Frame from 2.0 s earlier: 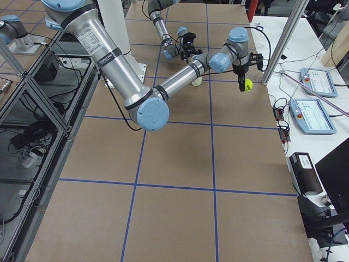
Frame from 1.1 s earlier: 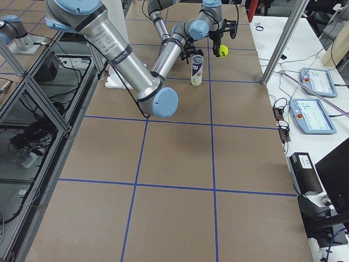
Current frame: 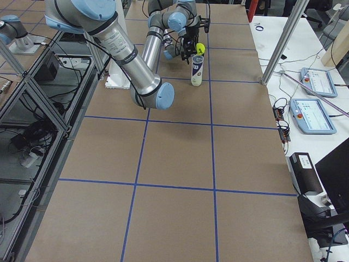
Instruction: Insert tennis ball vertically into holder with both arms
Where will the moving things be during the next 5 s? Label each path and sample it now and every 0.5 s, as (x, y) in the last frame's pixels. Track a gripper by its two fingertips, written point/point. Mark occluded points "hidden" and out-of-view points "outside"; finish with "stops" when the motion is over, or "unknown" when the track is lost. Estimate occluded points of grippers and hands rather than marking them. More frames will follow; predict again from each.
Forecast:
yellow tennis ball: (199, 49) (199, 52) (198, 55) (197, 59) hidden hidden hidden hidden hidden hidden hidden
robot's left gripper: (201, 62)/(189, 65) (201, 62)/(189, 65) (201, 62)/(189, 65) (201, 62)/(189, 65) (201, 62)/(189, 65) (201, 62)/(189, 65) (201, 62)/(189, 65) (202, 60)/(190, 63) (210, 50)/(198, 54) (220, 37)/(209, 42) (231, 20)/(220, 26)
robot's right gripper: (196, 48)/(195, 54) (194, 49)/(192, 56) (193, 46)/(191, 55) (193, 45)/(191, 54) (194, 54)/(194, 57) (198, 59)/(198, 59) (198, 52)/(198, 53) (211, 42)/(210, 52) (226, 56)/(228, 69) (238, 84)/(242, 98) (237, 116)/(245, 133)

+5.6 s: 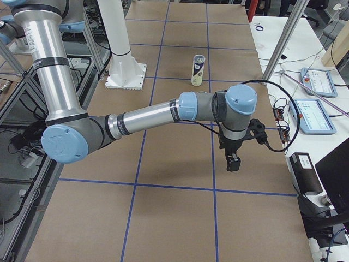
robot's left gripper: outside/(226, 3) outside outside outside outside outside outside outside outside stops
robot's right gripper: (222, 149)/(229, 169) (216, 157)/(222, 178) (214, 159)/(219, 180) (212, 161)/(217, 182) (209, 163)/(214, 184) (204, 167)/(207, 188) (197, 171)/(200, 193) (195, 172)/(197, 194) (195, 173)/(197, 194) (193, 174)/(195, 196) (189, 177)/(190, 199)

